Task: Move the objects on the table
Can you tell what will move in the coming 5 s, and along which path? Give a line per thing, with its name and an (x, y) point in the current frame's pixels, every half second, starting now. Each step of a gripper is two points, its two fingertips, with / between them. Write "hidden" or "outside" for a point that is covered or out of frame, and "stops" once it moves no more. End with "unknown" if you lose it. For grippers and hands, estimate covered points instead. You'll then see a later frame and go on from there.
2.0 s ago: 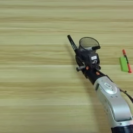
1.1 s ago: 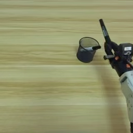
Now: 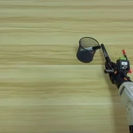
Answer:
black marker: (107, 57) (105, 58) (103, 59) stops
green block: (124, 64) (124, 64) (124, 64) (124, 64) (124, 64) (124, 64) (124, 64) (123, 64) (122, 64) (120, 64) (113, 63)
red marker: (127, 61) (127, 61) (127, 61) (127, 61) (127, 61) (127, 61) (127, 61) (127, 61) (126, 61) (124, 61) (116, 60)
robot gripper: (106, 62)/(111, 62) (104, 64)/(111, 63) (102, 65)/(112, 65) (107, 63)/(121, 62) (112, 60)/(130, 59) (113, 61)/(130, 60) (115, 61)/(131, 61) (117, 62)/(130, 61) (118, 63)/(129, 62) (116, 63)/(127, 62) (109, 62)/(119, 62)

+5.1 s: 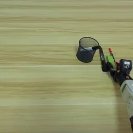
black marker: (103, 59) (100, 58) (100, 58) (100, 58) (100, 58) (100, 58) (100, 58) (100, 58) (100, 58) (99, 58) (97, 58)
green block: (111, 63) (107, 62) (111, 62) stops
red marker: (114, 59) (109, 58) (114, 59) (116, 59) stops
robot gripper: (108, 62)/(117, 62) (103, 61)/(112, 60) (107, 61)/(117, 61) (107, 60)/(123, 59) (101, 59)/(120, 58) (93, 61)/(111, 59) (88, 64)/(107, 61) (89, 64)/(106, 62) (91, 64)/(106, 61) (94, 63)/(105, 61) (96, 64)/(102, 62)

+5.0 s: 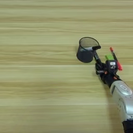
black marker: (97, 58) (99, 54) (103, 48) (106, 30) (85, 27) (78, 42) (71, 57) (73, 59) (75, 60) stops
robot gripper: (96, 64)/(102, 62) (99, 60)/(104, 58) (102, 53)/(108, 52) (105, 38)/(111, 36) (86, 37)/(91, 35) (79, 50)/(84, 48) (72, 63)/(77, 61) (73, 65)/(79, 62) (73, 66)/(82, 63) (75, 66)/(87, 64) (77, 66)/(93, 63)

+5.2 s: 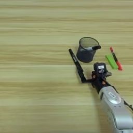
white marker with black cap: (90, 49) (90, 49) (90, 49) (90, 49) (90, 49) (90, 49) (91, 49) (91, 48) (91, 48) (91, 47) (92, 45)
robot gripper: (77, 66)/(96, 63) (81, 62)/(100, 59) (84, 57)/(104, 54) (88, 48)/(109, 47) (89, 43)/(110, 43) (89, 43)/(107, 43) (89, 43)/(104, 44) (88, 44)/(100, 44) (90, 43)/(98, 43) (92, 43)/(97, 43) (93, 42)/(97, 41)

